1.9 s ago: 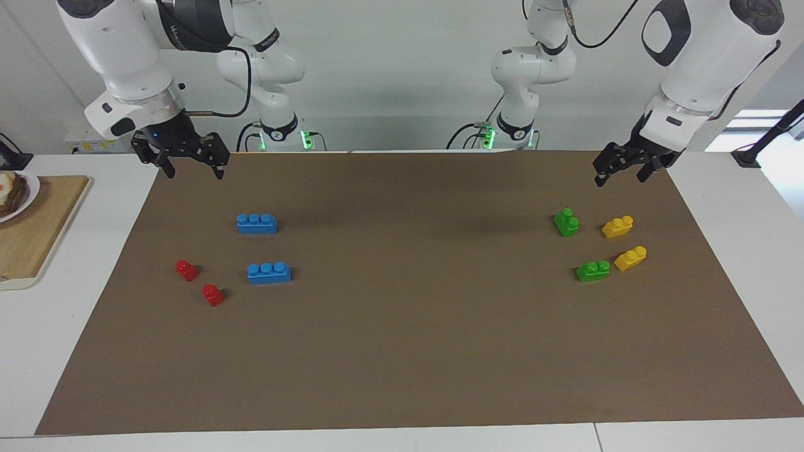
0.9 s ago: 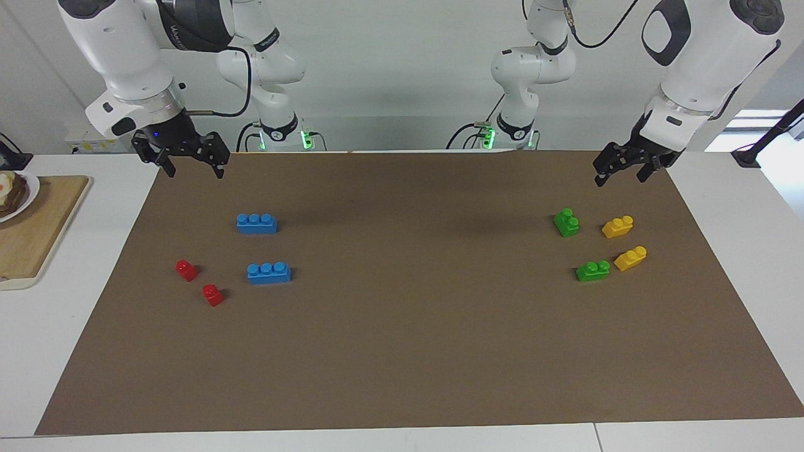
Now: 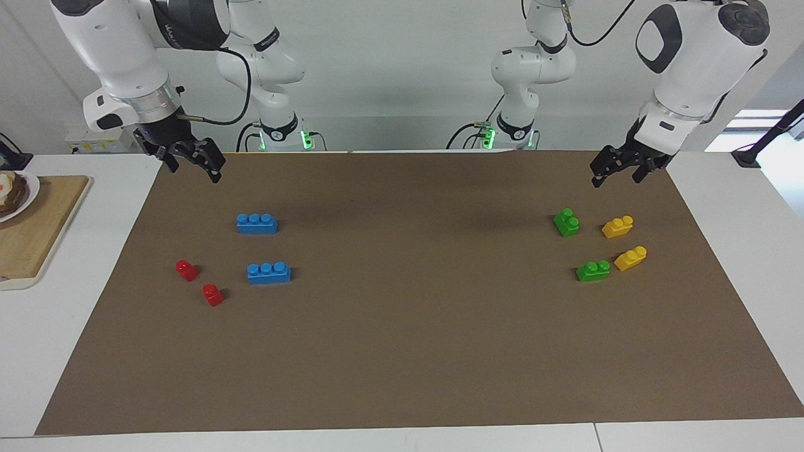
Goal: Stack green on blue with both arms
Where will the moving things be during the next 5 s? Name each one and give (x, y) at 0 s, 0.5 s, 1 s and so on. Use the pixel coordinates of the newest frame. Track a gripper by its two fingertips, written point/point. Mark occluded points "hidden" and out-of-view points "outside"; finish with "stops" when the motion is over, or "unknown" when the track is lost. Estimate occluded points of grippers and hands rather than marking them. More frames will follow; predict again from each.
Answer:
robot's left gripper: (599, 184)/(636, 179) (596, 191)/(633, 187) (585, 196)/(619, 192) (576, 202)/(608, 198) (569, 208)/(600, 204) (560, 212)/(590, 207) (558, 215)/(588, 210) (555, 220)/(584, 216) (554, 222)/(582, 217) stops
robot's right gripper: (176, 170)/(216, 179) (195, 177)/(208, 204) (216, 199)/(216, 230) (224, 230)/(220, 261) (240, 238)/(237, 268) (247, 237)/(244, 269) (256, 252)/(253, 282) (259, 258)/(256, 288) (261, 262)/(257, 292) (260, 267)/(255, 294) (264, 274)/(260, 291)

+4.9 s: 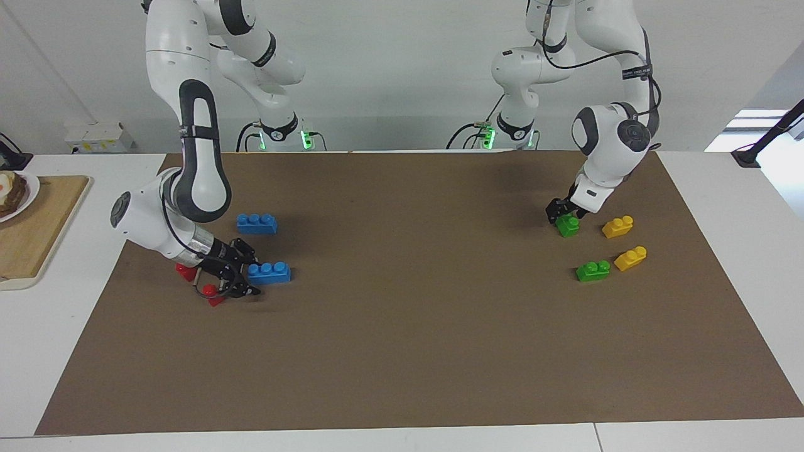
blue brick: (269, 272) (271, 274) (308, 271) (394, 258) (426, 253) (424, 253) (421, 258) stops
green brick: (567, 222) (572, 223) (574, 225) (570, 225) (557, 224) (539, 222) (506, 229) (459, 241) (442, 247) (433, 250) (430, 249)
robot's left gripper: (552, 222)/(578, 217) (559, 223)/(570, 221) (564, 222)/(575, 219) (563, 222)/(573, 219) (552, 224)/(561, 218) (529, 226)/(533, 217) (503, 236)/(502, 226) (454, 247)/(454, 237) (434, 266)/(433, 255) (428, 260)/(426, 249) (425, 259)/(424, 248)
robot's right gripper: (263, 271)/(259, 293) (264, 276)/(262, 287) (304, 269)/(302, 282) (403, 259)/(402, 271) (422, 250)/(423, 260) (415, 252)/(416, 262) stops

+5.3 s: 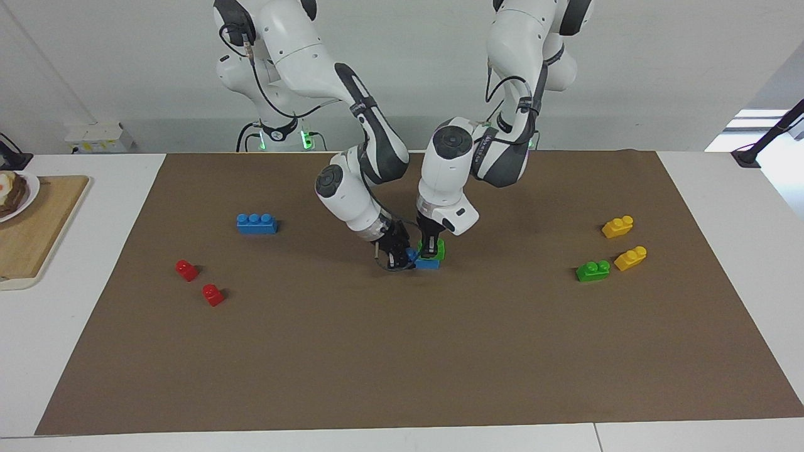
robot's left gripper: (426, 258)/(425, 247) (426, 256)/(426, 246) (422, 259)/(423, 248) (429, 264)/(429, 239) (458, 252)/(459, 221) (520, 231)/(528, 202) (585, 195)/(607, 173) (599, 187)/(627, 172) (582, 181)/(618, 174) (582, 183)/(619, 178) (590, 182)/(629, 180)
robot's right gripper: (413, 257)/(413, 267) (413, 257)/(413, 267) (413, 257)/(413, 267) (413, 257)/(413, 267) (410, 254)/(409, 275) (404, 255)/(400, 284) (365, 256)/(355, 289) (309, 239)/(309, 270) (246, 209)/(274, 222) (200, 181)/(240, 185) (182, 176)/(225, 176)

